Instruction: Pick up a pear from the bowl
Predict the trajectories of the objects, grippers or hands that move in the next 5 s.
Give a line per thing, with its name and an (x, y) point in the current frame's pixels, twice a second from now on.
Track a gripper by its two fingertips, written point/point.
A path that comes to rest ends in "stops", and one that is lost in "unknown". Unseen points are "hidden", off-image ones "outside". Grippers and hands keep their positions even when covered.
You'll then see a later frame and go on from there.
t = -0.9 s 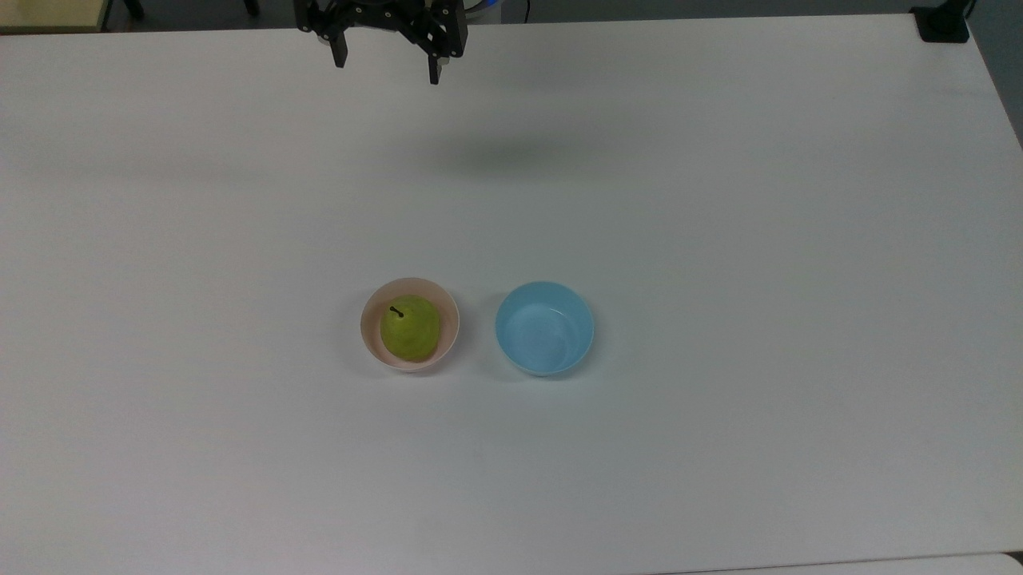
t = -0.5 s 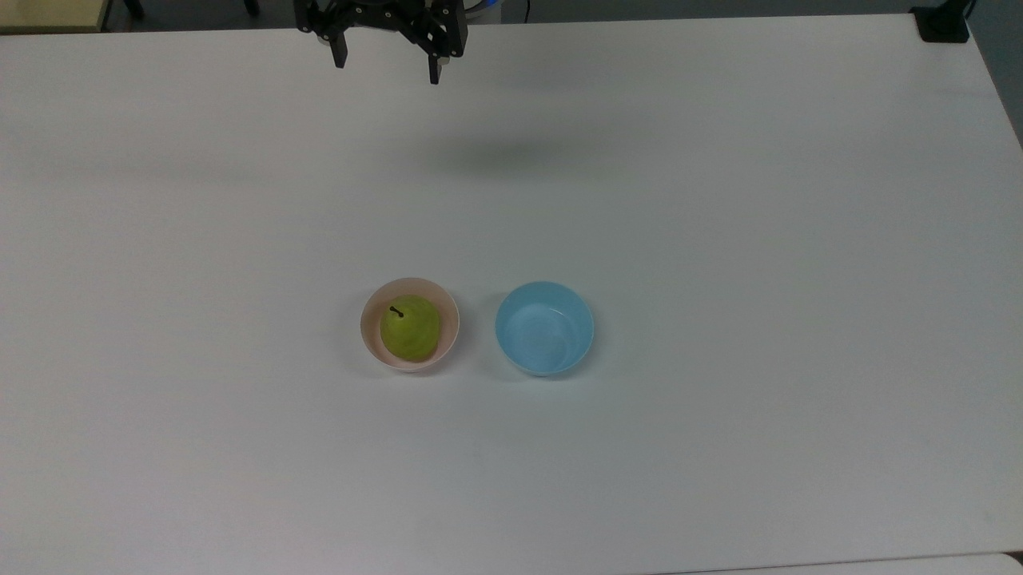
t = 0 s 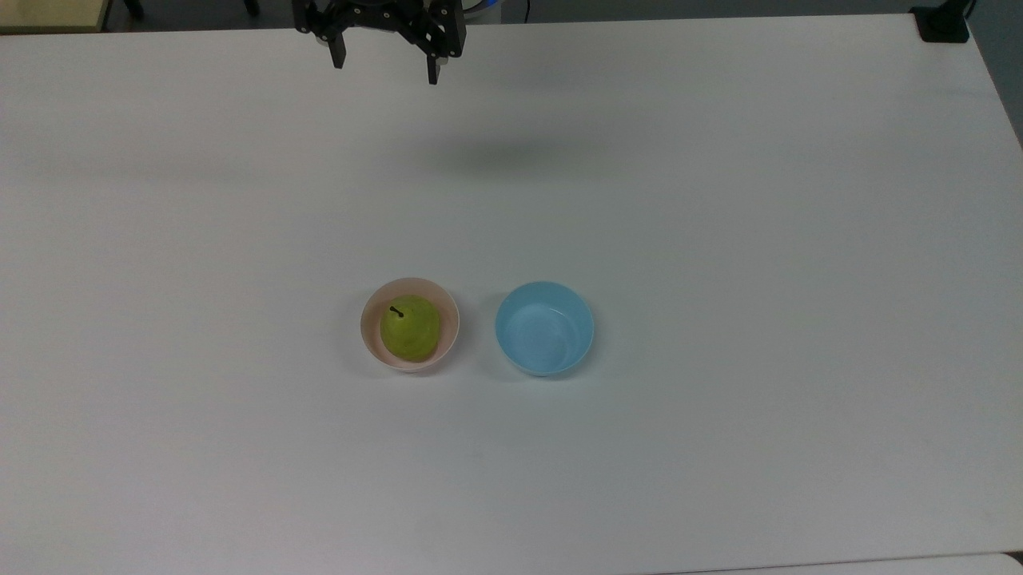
green pear: (411, 327) (411, 327) (411, 327) (411, 327) (411, 327) (411, 327) (412, 329) (410, 329) (391, 315) (340, 286) (272, 294)
gripper: (343, 63)/(428, 76) (326, 92)/(413, 99) (321, 180)/(407, 183) (338, 267)/(418, 268) (352, 305)/(428, 304) (379, 321)/(447, 318) (385, 331)/(438, 328) (385, 332)/(437, 330) (375, 309)/(431, 307) (330, 276)/(390, 278) (231, 276)/(291, 281)

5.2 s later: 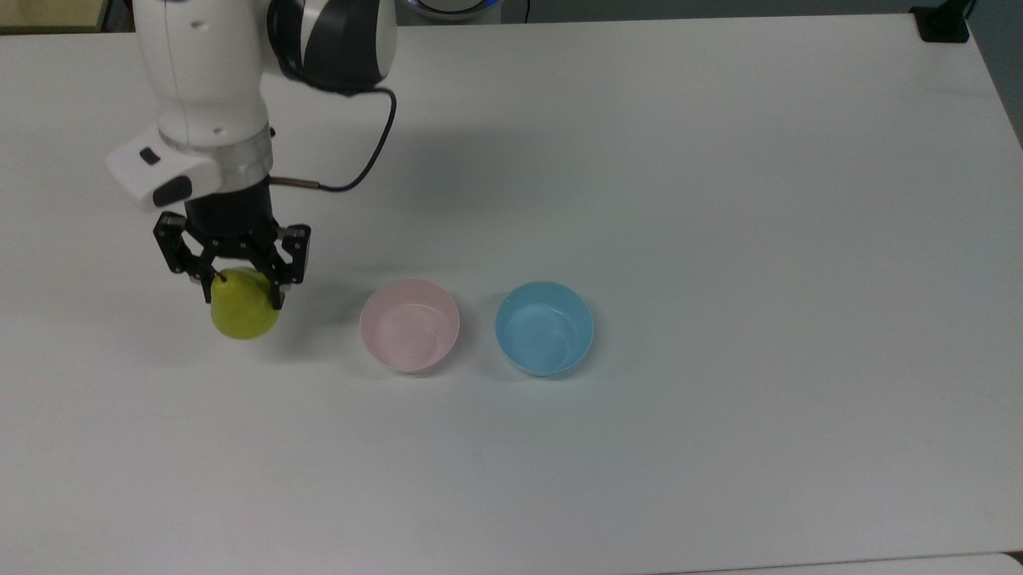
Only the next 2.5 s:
green pear: (243, 303) (253, 338) (254, 348) stops
gripper: (217, 298)/(276, 303) (228, 337)/(284, 341) (226, 346)/(282, 350) (204, 341)/(282, 347) (244, 271)/(329, 278) (334, 162)/(421, 162)

